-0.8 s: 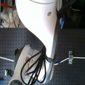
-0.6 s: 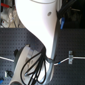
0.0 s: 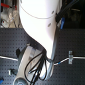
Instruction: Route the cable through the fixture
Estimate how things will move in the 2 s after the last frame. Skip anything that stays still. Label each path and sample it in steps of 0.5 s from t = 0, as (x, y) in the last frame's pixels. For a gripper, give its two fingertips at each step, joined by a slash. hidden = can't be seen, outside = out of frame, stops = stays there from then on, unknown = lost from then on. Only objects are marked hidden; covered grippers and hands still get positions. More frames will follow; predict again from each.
white cable: (42, 61) (42, 60) (42, 59) (42, 58) (42, 58)
robot gripper: (35, 61)/(35, 64) (34, 60)/(33, 62) (32, 58)/(31, 61) (28, 56)/(27, 59) (26, 55)/(25, 58)

